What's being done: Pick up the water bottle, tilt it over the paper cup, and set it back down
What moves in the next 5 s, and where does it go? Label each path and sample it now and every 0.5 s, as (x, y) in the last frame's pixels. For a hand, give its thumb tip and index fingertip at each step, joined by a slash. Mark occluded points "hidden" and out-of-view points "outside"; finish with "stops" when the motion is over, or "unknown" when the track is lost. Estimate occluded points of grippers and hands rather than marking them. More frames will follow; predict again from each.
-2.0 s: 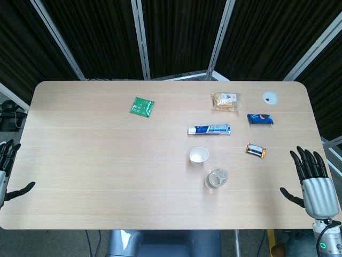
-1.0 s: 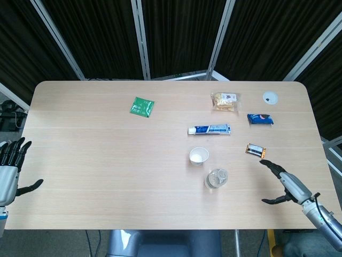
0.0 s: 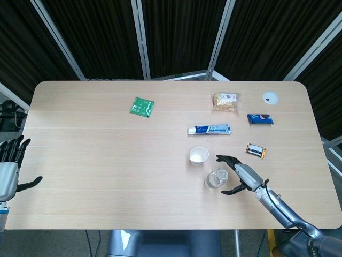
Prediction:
clear plastic water bottle: (216, 179) (216, 179) (217, 178) (222, 176) (232, 162) (235, 148) (234, 145) (234, 143) (236, 142) stops
right robot hand: (221, 192)/(216, 160) (213, 190)/(209, 163) (210, 187)/(206, 166) (213, 184)/(212, 168) (222, 170)/(223, 155) (230, 156)/(228, 138) (229, 154)/(223, 133) (228, 152)/(221, 132) (229, 151)/(223, 131) stops

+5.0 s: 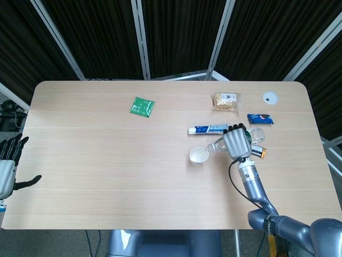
clear plastic water bottle: (237, 140) (237, 142) (235, 147) (236, 161) (221, 191) (206, 190) (206, 190) (209, 191) (211, 191) stops
left robot hand: (41, 176)/(28, 137) (41, 175)/(28, 137) (41, 176)/(28, 138) (42, 177)/(30, 138) (43, 178)/(31, 139) (42, 177)/(30, 138) (44, 178)/(33, 139) stops
right robot hand: (230, 150)/(224, 131) (230, 152)/(224, 131) (226, 155)/(227, 137) (226, 169)/(228, 154) (213, 201)/(211, 186) (199, 200)/(196, 185) (199, 200)/(192, 179) (204, 202)/(194, 172) (209, 204)/(200, 168) (228, 208)/(217, 171) (254, 194)/(250, 158)

